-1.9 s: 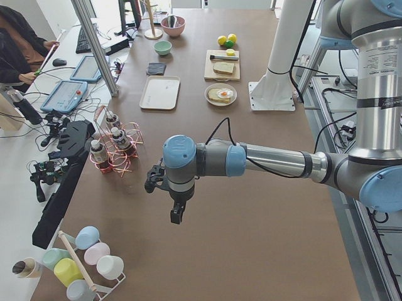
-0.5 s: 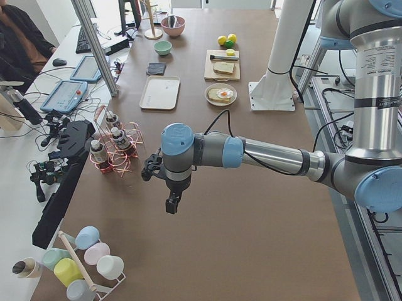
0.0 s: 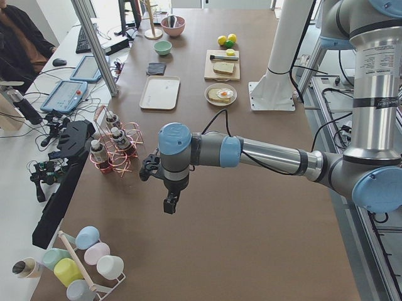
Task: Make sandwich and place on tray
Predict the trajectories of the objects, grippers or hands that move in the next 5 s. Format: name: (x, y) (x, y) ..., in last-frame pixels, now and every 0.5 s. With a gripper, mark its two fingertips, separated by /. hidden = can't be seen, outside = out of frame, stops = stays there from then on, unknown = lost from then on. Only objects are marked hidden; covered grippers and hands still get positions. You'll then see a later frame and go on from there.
robot's left gripper: (173, 211)/(182, 189) (174, 214)/(182, 192) (176, 217)/(184, 195) (175, 217)/(183, 195) (175, 217)/(183, 195) (176, 217)/(184, 195) (174, 215)/(183, 193) (164, 203)/(175, 183) (150, 170)/(163, 151) (147, 145)/(159, 128) (153, 139)/(163, 122)
robot's right gripper: (208, 5)/outside (208, 4)/outside (207, 4)/outside (207, 4)/outside (207, 4)/outside (207, 4)/outside (206, 3)/outside (201, 1)/outside outside (194, 1)/outside (194, 4)/(192, 1)

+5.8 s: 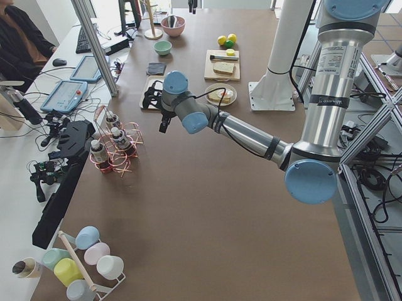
robot's left gripper: (164, 130)/(170, 114) (168, 130)/(173, 113) (176, 128)/(179, 112) (186, 122)/(187, 106) stops
robot's right gripper: (195, 16)/(192, 15) (195, 33)/(193, 31) (203, 43)/(203, 42) (217, 50)/(217, 48) (224, 59)/(223, 56) (226, 63)/(225, 60) (225, 65)/(225, 62) (226, 66)/(225, 63) (226, 66)/(225, 64) (224, 66)/(224, 66) (223, 64)/(223, 63)

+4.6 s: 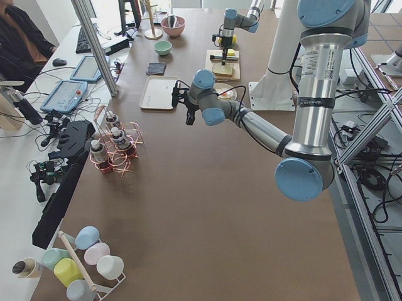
plain bread slice: (222, 69) (220, 69) (220, 74) (222, 82) (223, 89) (222, 92) stops
robot's left gripper: (187, 123)/(188, 108) (187, 124)/(188, 108) (187, 124)/(188, 108) (186, 124)/(187, 109) (186, 125)/(187, 110) (185, 126)/(186, 110) (184, 125)/(186, 109) (186, 115)/(187, 99) (198, 106)/(198, 91) (215, 105)/(214, 91) (220, 107)/(219, 97)
robot's right gripper: (224, 66)/(224, 66) (223, 63)/(223, 63) (220, 69)/(220, 69) (224, 78)/(224, 78) (224, 84)/(224, 84) (223, 86)/(223, 86) (221, 85)/(222, 84) (214, 75)/(216, 75) (198, 61)/(202, 61) (191, 54)/(195, 52) (191, 53)/(194, 51)

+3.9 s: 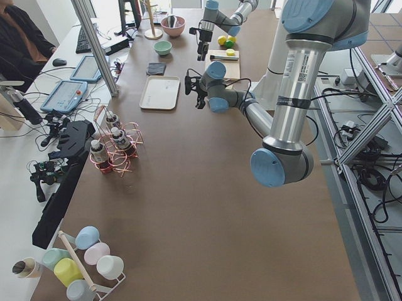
plain bread slice: (222, 92) (222, 92) (222, 92) (222, 92) (222, 92) (222, 92) (221, 91) (219, 87) (218, 83) (204, 80) (188, 76)
round white plate: (220, 95) (220, 95) (220, 95) (220, 95) (220, 95) (220, 95) (220, 94) (219, 90) (218, 86) (205, 83) (189, 79)
bread slice with fried egg: hidden hidden hidden (220, 95) (220, 95) (220, 95) (220, 94) (218, 91) (217, 87) (204, 84) (188, 80)
robot's left gripper: (196, 107)/(196, 92) (213, 105)/(212, 91) (220, 107)/(219, 96) (219, 108)/(219, 102) (220, 108)/(220, 103) (220, 110)/(220, 104) (220, 107)/(220, 106) (220, 105)/(220, 104) (219, 99)/(219, 98) (211, 93)/(211, 92) (196, 89)/(196, 88)
robot's right gripper: (200, 63)/(204, 63) (192, 54)/(195, 53) (191, 53)/(194, 51) stops

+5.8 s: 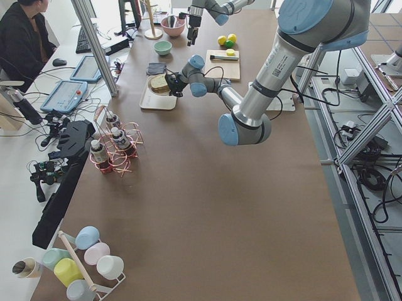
robot's left gripper: (170, 96)/(170, 96) (167, 99)/(167, 98) (166, 99)/(166, 99) (165, 101)/(161, 90) (166, 97)/(162, 84) (168, 97)/(167, 84) (170, 101)/(170, 86) (171, 117)/(174, 102) (167, 131)/(173, 116) (162, 162)/(172, 146) (165, 188)/(177, 170)
robot's right gripper: (190, 48)/(194, 47) (190, 48)/(193, 46) (188, 47)/(192, 45) (188, 46)/(191, 44) (186, 44)/(190, 43) (183, 41)/(187, 40) (187, 44)/(190, 41) (194, 37)/(194, 33) (197, 28)/(196, 23) (201, 15)/(198, 8) (204, 10)/(202, 3)

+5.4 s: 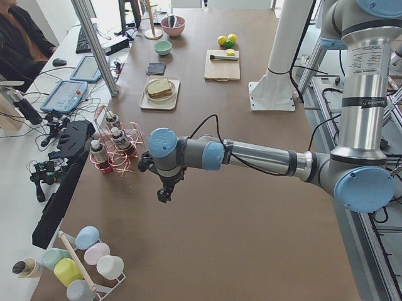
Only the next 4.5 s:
robot's left gripper: (169, 200)/(182, 181) (177, 219)/(189, 199) (177, 226)/(188, 205) stops

